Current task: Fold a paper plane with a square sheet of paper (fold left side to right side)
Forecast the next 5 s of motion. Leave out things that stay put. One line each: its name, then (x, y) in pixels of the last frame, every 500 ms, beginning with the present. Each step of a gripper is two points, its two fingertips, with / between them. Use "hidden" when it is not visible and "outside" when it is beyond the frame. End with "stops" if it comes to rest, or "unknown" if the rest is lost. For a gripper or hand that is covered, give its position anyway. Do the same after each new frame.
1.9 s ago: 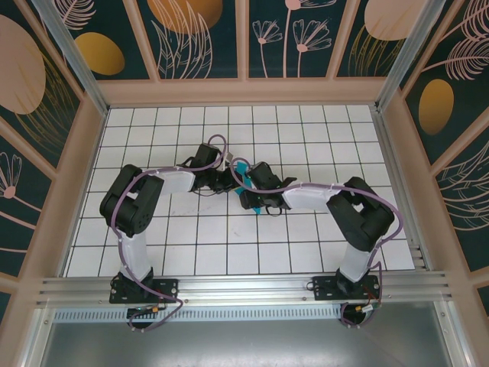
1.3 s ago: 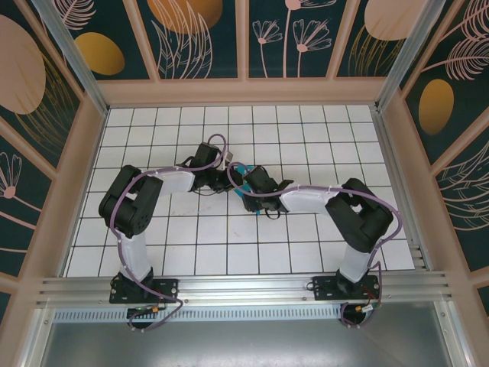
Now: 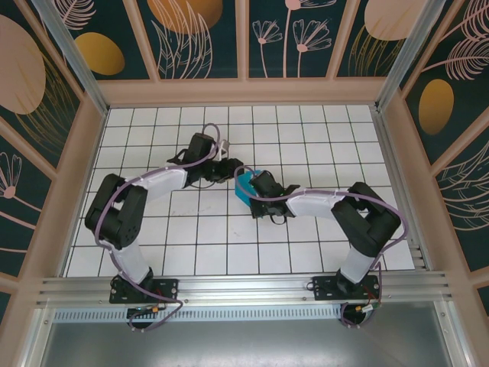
robot's left gripper: (237, 174)/(244, 171) (236, 178)/(243, 175) (243, 188)/(248, 185) (247, 188)/(254, 184) stops
robot's right gripper: (257, 206)/(257, 206) (262, 206)/(263, 206) (261, 205)/(261, 205) (260, 205)/(261, 205) (260, 206)/(261, 206) (258, 205)/(262, 206) (261, 193)/(268, 194) (254, 199)/(261, 199) (257, 201)/(258, 201) (255, 201)/(258, 201) (255, 206)/(261, 206)

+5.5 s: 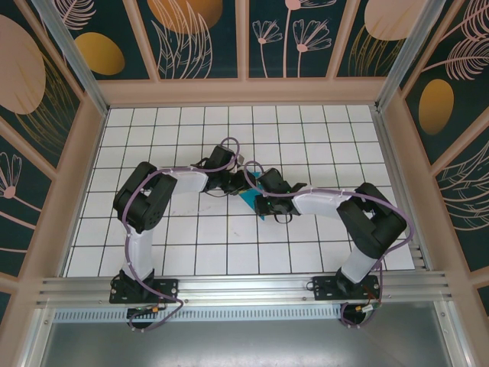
robot's right gripper: (259, 207)/(263, 207) (260, 207)/(260, 207) (260, 194)/(268, 194) (261, 186)/(267, 188) (259, 182)/(263, 183) (261, 184)/(261, 184) (264, 186)/(264, 187) stops

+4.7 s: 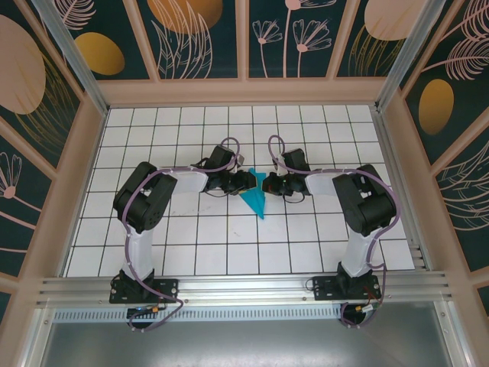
robot's right gripper: (263, 188)/(263, 188) (263, 188)/(263, 188) (263, 188)/(263, 188) (263, 188)/(263, 188) (263, 188)/(263, 188) (263, 188)/(263, 188) (263, 188)/(263, 188) (263, 188)/(263, 188) (262, 187)/(264, 188) (263, 175)/(267, 176) (252, 202)/(255, 202)

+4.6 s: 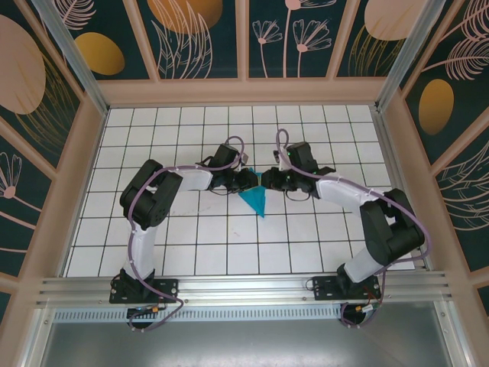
robot's right gripper: (261, 182)/(263, 182) (252, 201)/(254, 202) (254, 202)/(256, 203) (256, 206)/(258, 206) (258, 208)/(259, 208) (258, 209)/(260, 209) (259, 210)/(260, 210) (260, 214)/(261, 214) (263, 219)/(264, 219) (263, 210)/(265, 210) (258, 208)/(260, 208)

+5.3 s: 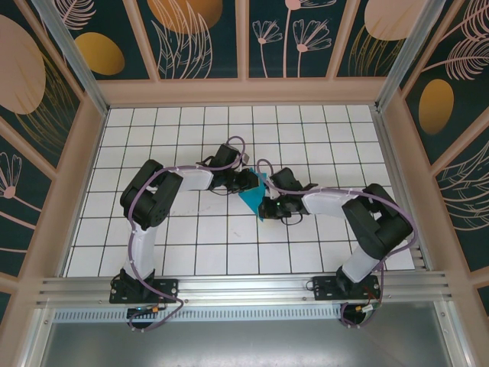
robot's left gripper: (254, 187)/(257, 185) (252, 186)/(257, 185) (251, 190)/(255, 188) (257, 202)/(260, 200) (259, 202)/(262, 201) (260, 200)/(263, 199) (252, 188)/(256, 186) (252, 178)/(256, 176) (249, 167)/(253, 165) (225, 146)/(233, 143) (240, 181)/(248, 177)
robot's right gripper: (261, 214)/(262, 214) (262, 216)/(263, 216) (262, 216)/(263, 216) (262, 216)/(263, 216) (262, 216)/(263, 216) (262, 216)/(263, 216) (262, 216)/(263, 216) (261, 216)/(262, 216) (261, 216)/(262, 216) (259, 211)/(265, 211) (279, 182)/(288, 184)

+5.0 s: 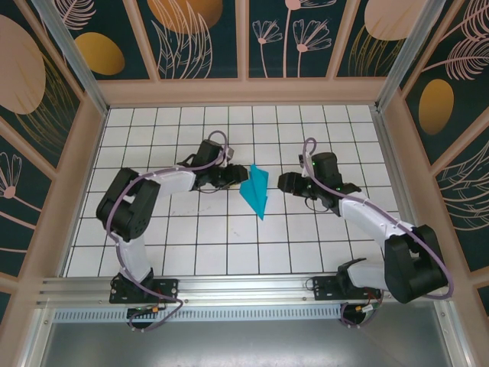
folded blue paper: (255, 190) (255, 190) (255, 190) (258, 174) (261, 157) (262, 147) (265, 146) (264, 153) (259, 177) (256, 189) (255, 189)
robot's left gripper: (240, 181)/(247, 177) (250, 178)/(257, 175) (257, 176)/(258, 176) (260, 135)/(261, 134) (262, 126)/(263, 126) (263, 130)/(263, 129) (254, 134)/(259, 131) (186, 125)/(202, 121) (163, 131)/(180, 124) (166, 133)/(184, 128) (195, 146)/(209, 141)
robot's right gripper: (279, 182)/(288, 184) (281, 186)/(291, 188) (284, 183)/(293, 187) (282, 171)/(291, 176) (267, 171)/(272, 175) (264, 168)/(266, 170) (267, 170)/(268, 170) (269, 167)/(272, 167) (272, 194)/(273, 193) (257, 209)/(264, 197) (248, 203)/(274, 189)

